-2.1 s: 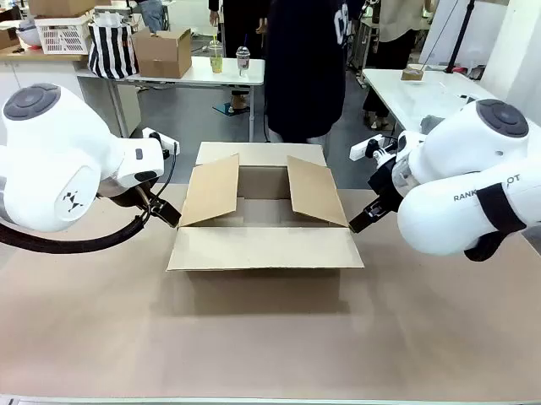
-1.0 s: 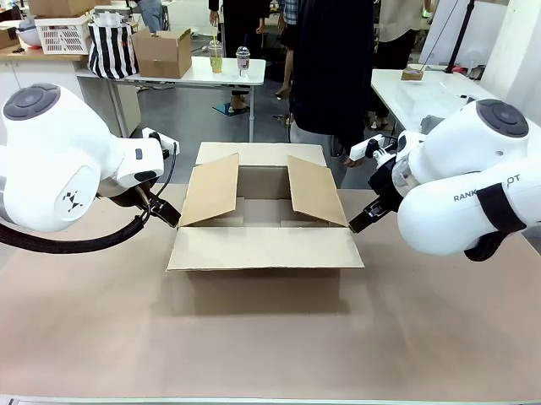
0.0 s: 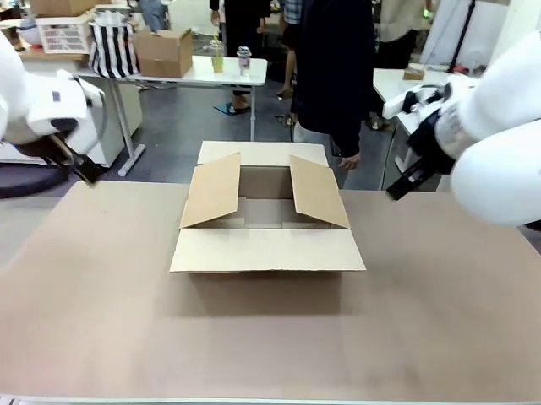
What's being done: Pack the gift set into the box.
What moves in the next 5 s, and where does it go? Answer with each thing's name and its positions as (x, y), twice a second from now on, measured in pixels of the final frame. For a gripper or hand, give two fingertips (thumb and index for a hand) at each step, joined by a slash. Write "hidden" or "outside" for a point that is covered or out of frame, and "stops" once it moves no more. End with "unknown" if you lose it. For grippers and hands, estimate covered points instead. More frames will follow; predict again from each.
hand on the left: (358, 163)/(350, 170) (355, 162)/(348, 168) (352, 161)/(345, 168) (356, 162)/(349, 169) (362, 164)/(355, 170) (368, 166)/(361, 172) (378, 168)/(371, 174) (373, 163)/(367, 169) (369, 158)/(362, 164) (364, 159)/(357, 165) (360, 159)/(353, 166)
hand on the right: outside outside outside outside outside outside outside (444, 77)/(454, 76) (450, 75)/(461, 72) (429, 94)/(436, 96) (426, 97)/(434, 98)
robot's left gripper: (91, 184)/(53, 162) (84, 141)/(44, 117) (130, 183)/(106, 168) (55, 156)/(61, 183) (61, 141)/(63, 176) (62, 142)/(63, 176) (180, 112)/(161, 138) (291, 179)/(254, 170) (294, 182)/(256, 173) (294, 184)/(257, 173) (260, 174)/(223, 158)
robot's right gripper: (417, 170)/(387, 193) (409, 155)/(375, 178) (389, 159)/(364, 165) (451, 115)/(465, 73) (454, 119)/(469, 75) (459, 118)/(474, 73) stops

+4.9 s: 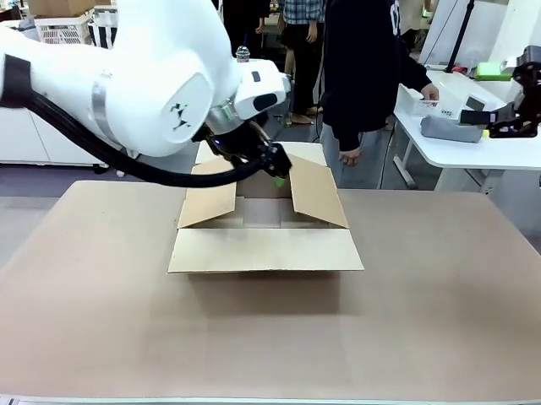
hand on the left: (359, 159)/(353, 165) (363, 161)/(356, 166) (451, 125)/(454, 123) (480, 113)/(488, 112) (468, 104)/(476, 100) (448, 92)/(456, 86) (443, 98)/(450, 95) (454, 100)/(461, 99) (489, 94)/(499, 97) outside outside
hand on the right: (427, 100)/(435, 101) (422, 84)/(429, 86) outside outside outside outside outside outside outside outside outside
robot's left gripper: (279, 182)/(242, 167) (233, 183)/(194, 163) (256, 196)/(219, 180) (241, 185)/(203, 170) (224, 177)/(187, 162) (207, 161)/(167, 148) (168, 156)/(125, 150) (143, 176)/(100, 179) (141, 183)/(99, 189) stops
robot's right gripper: (458, 118)/(474, 73) (458, 118)/(473, 73) (458, 119)/(473, 74) (458, 119)/(473, 74) (458, 119)/(473, 74) (458, 119)/(473, 74) (458, 119)/(473, 74) (458, 119)/(474, 74) (458, 118)/(474, 74) (457, 120)/(471, 76) (365, 153)/(332, 138)

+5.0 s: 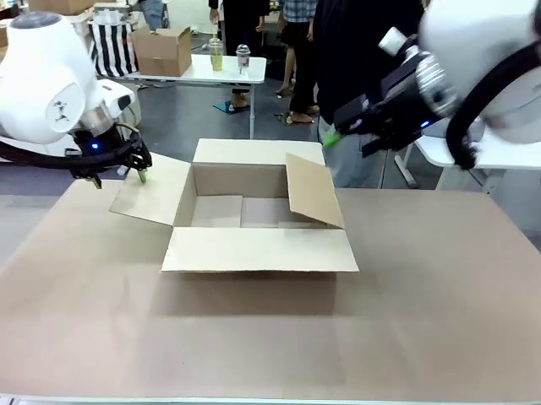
robot's right gripper: (365, 153)/(332, 138) (344, 188)/(307, 192) (348, 187)/(311, 183) (332, 174)/(295, 177) (316, 177)/(280, 188) (320, 178)/(285, 192) (340, 154)/(303, 169) (375, 146)/(335, 160) (407, 163)/(364, 169) (408, 170)/(366, 174) (413, 188)/(372, 193)

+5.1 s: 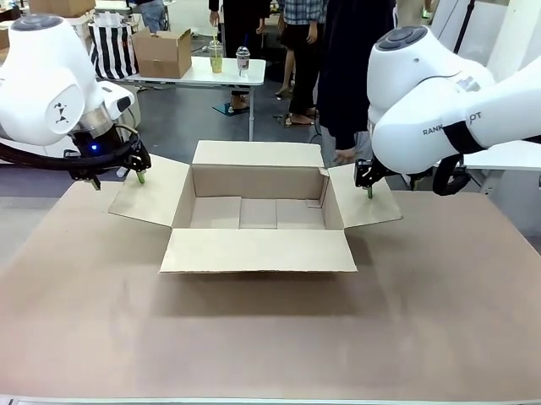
white plastic basket: hidden hidden hidden hidden (363, 114) (316, 111) (283, 121) (263, 164) (258, 207) stops
grey CAMPUS pouch: hidden hidden hidden hidden hidden (315, 107) (283, 116) (265, 160) (261, 211) stops
hand on the left: (354, 158)/(347, 164) outside outside outside (340, 106)/(338, 115) (278, 102)/(275, 111) (231, 107)/(223, 115) (202, 148)/(192, 154) (204, 199)/(191, 208) (225, 156)/(208, 167) outside
hand on the right: outside outside outside outside outside (351, 91)/(354, 100) (334, 106)/(342, 114) (326, 151)/(337, 159) (312, 187)/(326, 205) (314, 150)/(328, 167) (330, 140)/(334, 148)

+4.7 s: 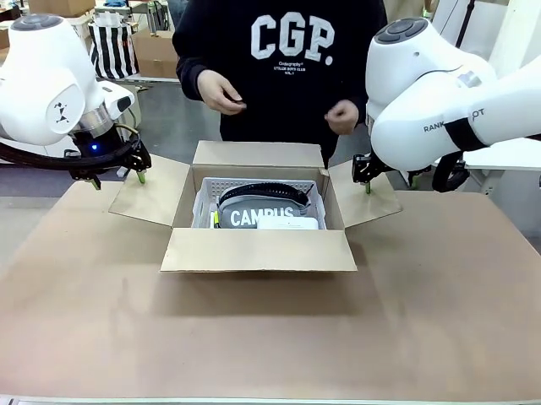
hand on the left: (240, 99)/(244, 107) outside outside outside outside outside outside outside outside outside (201, 170)/(192, 177)
hand on the right: (326, 116)/(330, 123) (332, 155)/(336, 165) (325, 159)/(330, 166) (327, 165)/(332, 173) (329, 172)/(334, 179) (330, 176)/(335, 184) (330, 175)/(334, 182) (337, 179)/(341, 185) (335, 181)/(341, 186) (328, 179)/(334, 184) (320, 178)/(328, 183)
robot's left gripper: (141, 181)/(100, 186) (141, 181)/(100, 186) (141, 181)/(100, 186) (141, 181)/(100, 186) (158, 169)/(121, 178) (36, 120)/(37, 153) (7, 123)/(26, 167) outside/(19, 156) stops
robot's right gripper: (410, 184)/(369, 189) (410, 184)/(369, 189) (410, 184)/(369, 189) (410, 184)/(369, 189) (399, 176)/(357, 178) (466, 162)/(441, 127) (529, 167)/(525, 113) (526, 164)/(518, 110) (528, 164)/(522, 110) stops

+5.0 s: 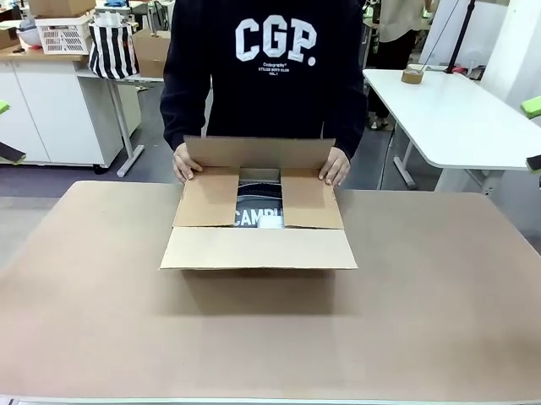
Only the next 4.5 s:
brown cardboard box: (258, 216) (258, 216) (258, 216) (258, 216) (258, 216) (258, 216) (261, 218) (265, 220) (262, 216) (259, 234)
hand on the left: (201, 170)/(192, 177) (194, 198)/(199, 211) (186, 227)/(207, 244) (206, 196)/(214, 212) (233, 178)/(246, 197) (224, 181)/(220, 197) (224, 185)/(206, 204) (229, 191)/(200, 215) (247, 158)/(232, 178) (242, 179)/(222, 188)
hand on the right: (320, 178)/(328, 183) (300, 174)/(306, 184) (280, 171)/(283, 184) (267, 169)/(270, 184) (265, 169)/(265, 180) (295, 181)/(302, 195) (301, 191)/(315, 204) (300, 201)/(320, 209) (282, 172)/(297, 181) (279, 179)/(294, 190)

